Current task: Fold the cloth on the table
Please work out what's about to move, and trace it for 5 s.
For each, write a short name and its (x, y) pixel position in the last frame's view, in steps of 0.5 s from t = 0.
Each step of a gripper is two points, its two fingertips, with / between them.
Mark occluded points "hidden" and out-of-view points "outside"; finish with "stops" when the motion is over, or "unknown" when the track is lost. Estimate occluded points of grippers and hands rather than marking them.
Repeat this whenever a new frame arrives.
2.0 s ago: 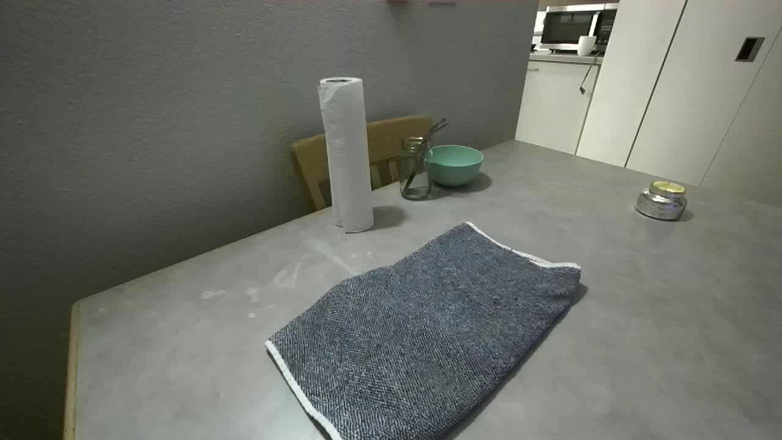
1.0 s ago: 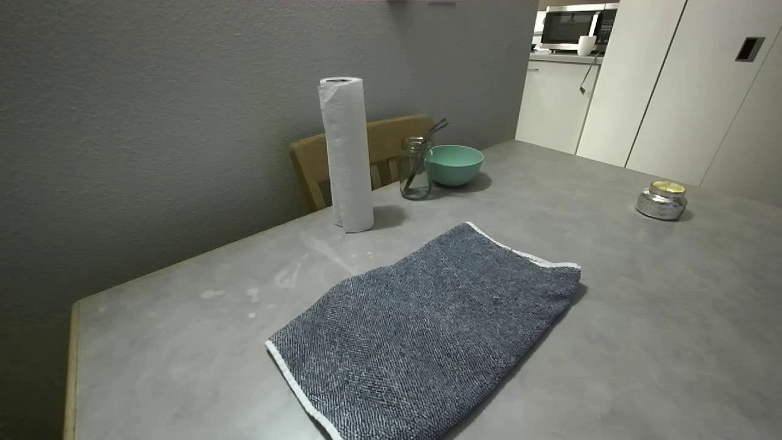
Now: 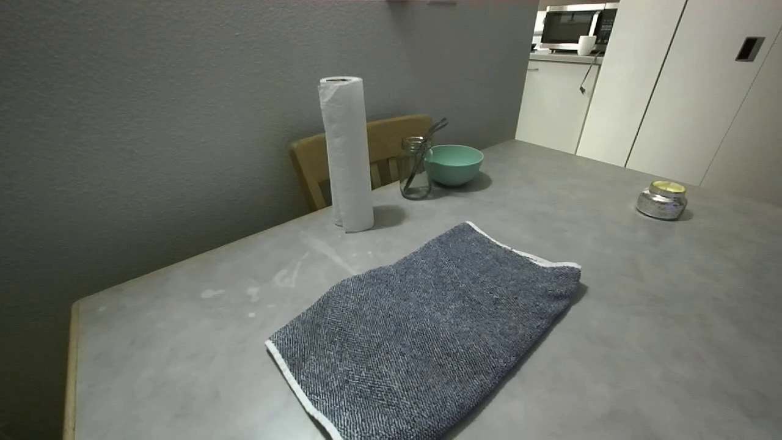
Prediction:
gripper: outside outside outside outside outside outside outside outside/(756, 225) (761, 254)/(698, 274) (745, 253)/(683, 273) (693, 232)/(637, 242)

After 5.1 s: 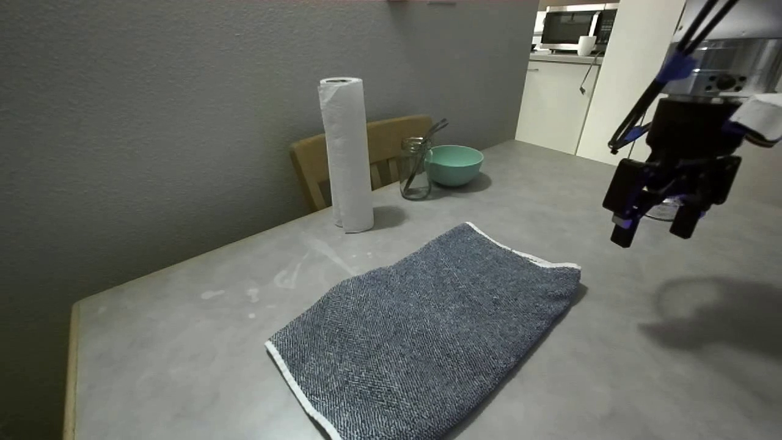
dark gray cloth: (422, 332) (422, 332) (422, 332) (422, 332) (422, 332) (422, 332) (422, 332) (423, 332) (430, 329) (447, 315) (489, 275)
gripper: (675, 233)/(622, 242) (617, 251)/(574, 263) (614, 246)/(573, 261) (582, 238)/(543, 252) (578, 240)/(539, 254) (551, 232)/(513, 245) (527, 239)/(491, 250) (524, 244)/(487, 255) (520, 247)/(494, 254) (513, 249)/(508, 251) (546, 206)/(543, 207)

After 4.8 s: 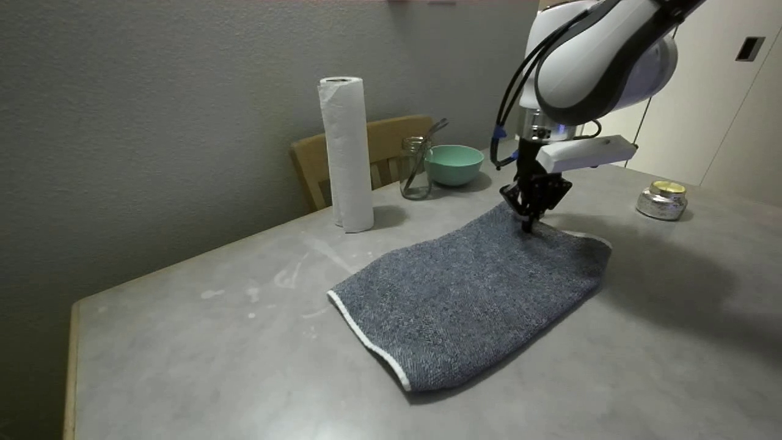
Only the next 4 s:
dark gray cloth: (469, 295) (514, 250) (503, 255) (489, 262) (474, 269) (474, 275) (475, 279) stops
gripper: (530, 231)/(527, 231) (558, 186)/(554, 187) (521, 206)/(518, 207) (478, 222)/(475, 224) (454, 227)/(450, 228) (460, 252)/(457, 254) (467, 259)/(444, 271) (458, 239)/(412, 261) (440, 202)/(390, 222)

